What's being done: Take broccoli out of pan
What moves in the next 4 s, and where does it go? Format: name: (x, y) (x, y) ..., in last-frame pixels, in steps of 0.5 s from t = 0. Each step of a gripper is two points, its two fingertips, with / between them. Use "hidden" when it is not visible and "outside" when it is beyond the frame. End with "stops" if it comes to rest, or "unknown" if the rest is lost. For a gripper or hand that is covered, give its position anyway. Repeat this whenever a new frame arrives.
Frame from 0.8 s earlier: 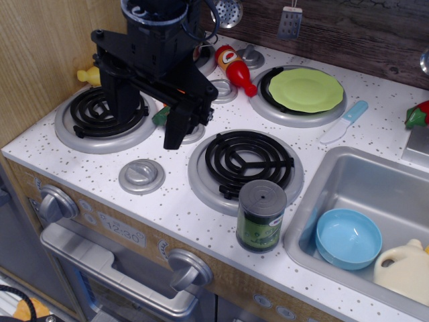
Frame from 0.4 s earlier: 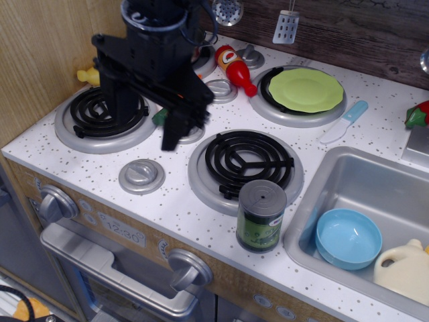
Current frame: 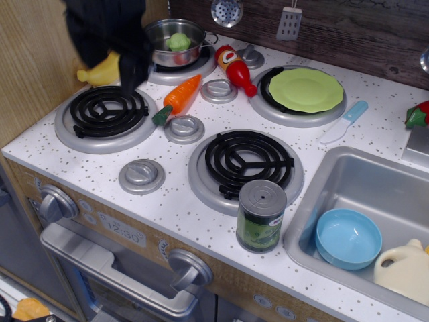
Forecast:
green toy broccoli: (178, 42) (178, 42) (178, 42) (178, 42) (177, 43) (176, 44) (172, 43) (158, 38) (156, 24)
small steel pan: (173, 43) (173, 43) (173, 43) (173, 43) (173, 43) (173, 43) (171, 43) (165, 43) (164, 44)
black robot gripper: (94, 68)/(127, 95) (113, 36)/(139, 59) (136, 18)/(158, 40) (153, 18)/(174, 39) (158, 26)/(180, 45) (162, 33)/(183, 51) (165, 39)/(182, 53) (157, 36)/(170, 48) (158, 25)/(171, 37)

